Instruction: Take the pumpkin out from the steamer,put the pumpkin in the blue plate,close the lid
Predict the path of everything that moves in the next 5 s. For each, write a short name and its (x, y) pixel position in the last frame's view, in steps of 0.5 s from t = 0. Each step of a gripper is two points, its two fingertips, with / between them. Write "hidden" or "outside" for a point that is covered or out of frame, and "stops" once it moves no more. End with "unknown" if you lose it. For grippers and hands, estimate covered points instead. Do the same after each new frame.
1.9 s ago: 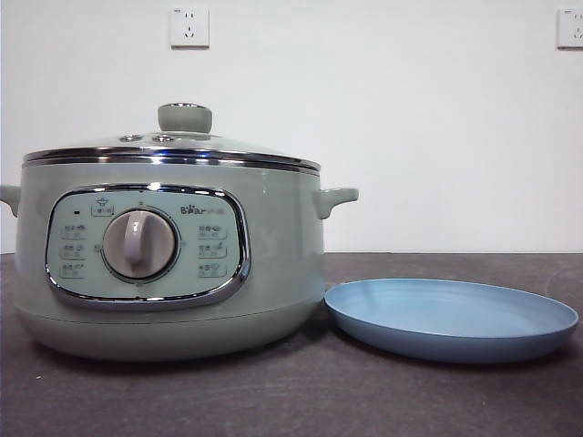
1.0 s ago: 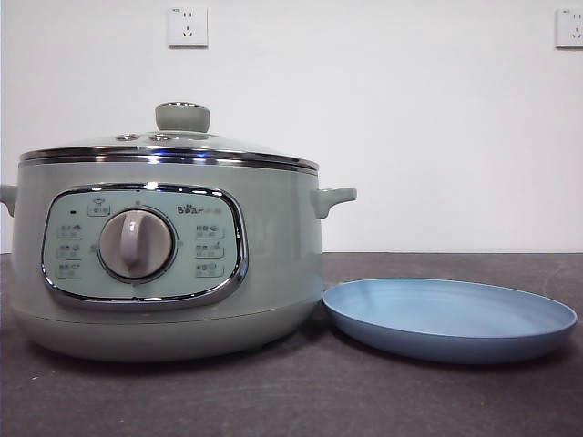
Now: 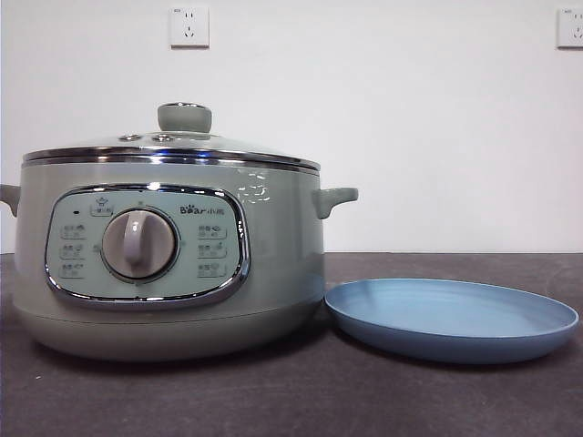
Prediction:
glass steamer lid: (172, 146) (172, 146) (172, 146) (172, 146) (172, 146) (172, 146) (157, 94) (104, 21) hidden hidden hidden
left gripper: outside outside (109, 37)/(146, 15) (161, 90)/(213, 66) (169, 130)/(219, 117) (171, 131)/(212, 125) (145, 69)/(191, 65) outside outside outside outside
right gripper: outside outside outside outside outside outside (533, 0)/(565, 40) (410, 6)/(464, 68) (235, 57)/(311, 102) (138, 160)/(218, 180) (126, 249)/(202, 255)

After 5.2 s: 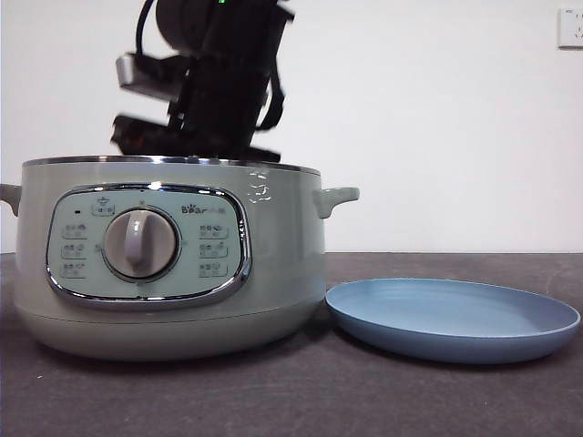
glass steamer lid: hidden hidden hidden (68, 3) (91, 5) (124, 43) (163, 131) (175, 146) stops
small orange pumpkin: hidden (383, 11) (463, 170) (459, 281) (465, 298) stops
left gripper: outside outside outside outside outside outside (163, 109)/(205, 108) (171, 126)/(216, 119) (157, 111)/(218, 93) outside (2, 11)/(0, 0)
right gripper: (130, 235)/(210, 241) (333, 13)/(412, 14) (408, 189)/(499, 173) (408, 291)/(497, 282) (407, 308)/(503, 299) (398, 165)/(486, 178) (452, 80)/(543, 97) (462, 80)/(554, 97) (465, 66)/(558, 86) outside (547, 6)/(558, 39)

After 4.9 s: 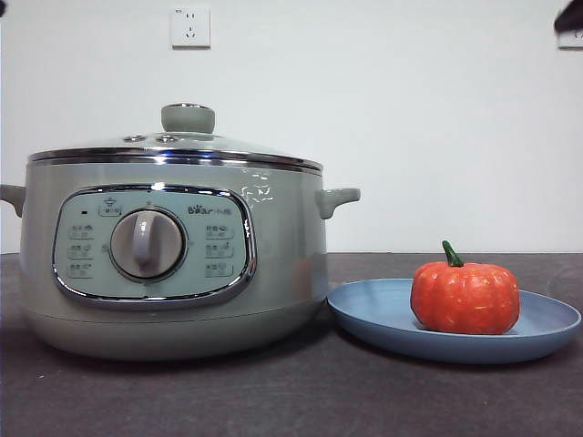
right gripper: (537, 0)/(557, 27) (581, 28)/(561, 85) (581, 71)/(574, 115) (581, 80)/(577, 123) (581, 80)/(578, 123) (581, 80)/(578, 123) outside outside outside outside outside

